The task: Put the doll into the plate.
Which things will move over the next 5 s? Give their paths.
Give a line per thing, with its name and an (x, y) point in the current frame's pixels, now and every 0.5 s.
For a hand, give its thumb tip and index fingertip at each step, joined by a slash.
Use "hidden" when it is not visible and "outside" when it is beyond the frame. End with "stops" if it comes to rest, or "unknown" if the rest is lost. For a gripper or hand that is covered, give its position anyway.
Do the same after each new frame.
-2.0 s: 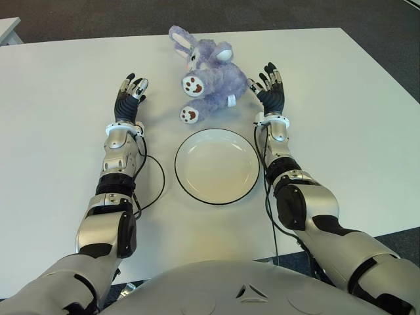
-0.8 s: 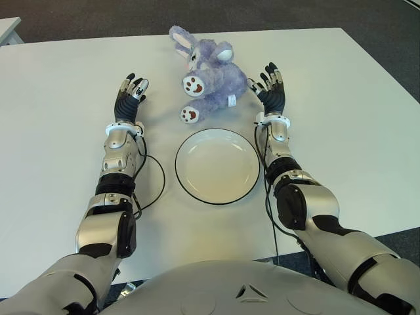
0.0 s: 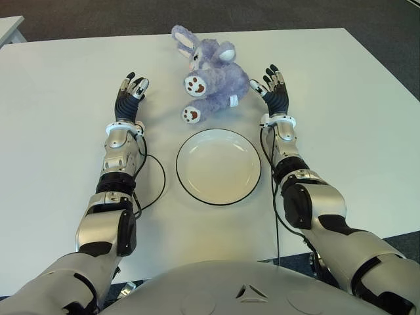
right robot hand: (251, 81)/(272, 66) (256, 79)/(274, 65) (261, 67)/(280, 52) (262, 58)/(282, 40) (264, 49)/(284, 29) (262, 43)/(283, 18) (258, 42)/(276, 14) (256, 45)/(268, 16) (254, 45)/(264, 14) (252, 50)/(259, 19) (248, 57)/(253, 24)

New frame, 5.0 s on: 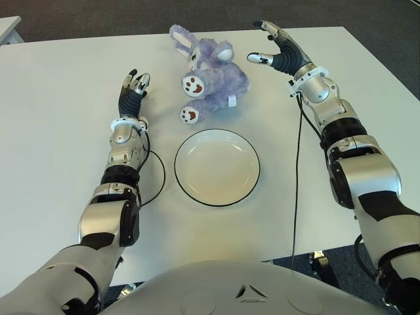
right robot hand: (248, 57)/(253, 24) (243, 68)/(247, 32) (240, 75)/(240, 37) (240, 76)/(239, 35) (238, 82)/(235, 37) (236, 83)/(233, 35) (233, 81)/(229, 33) (228, 83)/(223, 34) (223, 85)/(217, 36) (216, 91)/(208, 43) (212, 93)/(204, 47)

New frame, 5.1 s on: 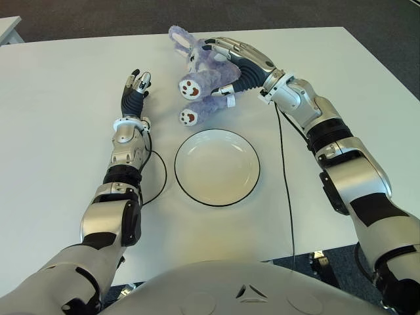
right robot hand: (211, 93)/(203, 47) (209, 96)/(200, 50) (206, 99)/(196, 53) (205, 100)/(194, 54) (204, 101)/(192, 55) (204, 103)/(191, 57) (204, 109)/(190, 63) (203, 111)/(188, 64) (202, 112)/(187, 65) (201, 114)/(187, 68) (200, 116)/(187, 71)

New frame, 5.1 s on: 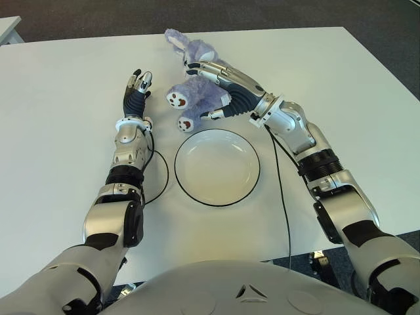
purple plush bunny: (204, 82) (205, 81) (205, 80) (207, 79) (207, 79) (207, 79) (206, 79) (205, 79) (206, 78) (208, 78) (212, 78)
right robot hand: (200, 116)/(187, 72) (198, 111)/(187, 68) (194, 104)/(186, 61) (194, 101)/(187, 60) (194, 100)/(187, 58) (192, 100)/(185, 60) (190, 99)/(183, 62) (189, 97)/(181, 63) (189, 93)/(184, 63) (194, 87)/(193, 62) (199, 83)/(200, 62)

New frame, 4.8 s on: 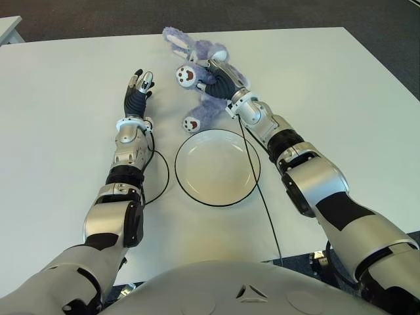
purple plush bunny: (211, 79) (213, 78) (215, 77) (217, 77) (218, 75) (219, 74) (222, 72) (228, 66) (232, 59) (235, 54) (237, 49)
right robot hand: (198, 84)/(195, 62) (199, 82)/(207, 62) (202, 80)/(210, 57) (203, 78)/(212, 57) (204, 77)/(214, 56) (206, 74)/(215, 54) (211, 65)/(214, 45) (219, 52)/(224, 30) (225, 42)/(232, 17) (230, 35)/(238, 9) (234, 28)/(243, 2)

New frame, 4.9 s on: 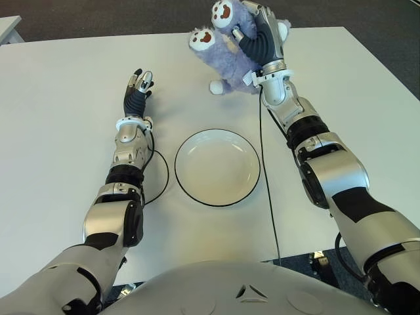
purple plush bunny: (238, 50) (237, 46) (236, 41) (232, 44) (228, 46) (225, 51) (223, 55) (220, 64) (217, 73) (215, 80) (213, 87)
right robot hand: (234, 30)/(243, 3) (234, 23)/(243, 1) (234, 17)/(244, 0) (229, 23)/(239, 0) (225, 27)/(236, 0) (223, 35)/(231, 0) (221, 41)/(229, 3) (219, 54)/(225, 16) (220, 61)/(225, 24) (220, 68)/(224, 31) (220, 75)/(221, 39)

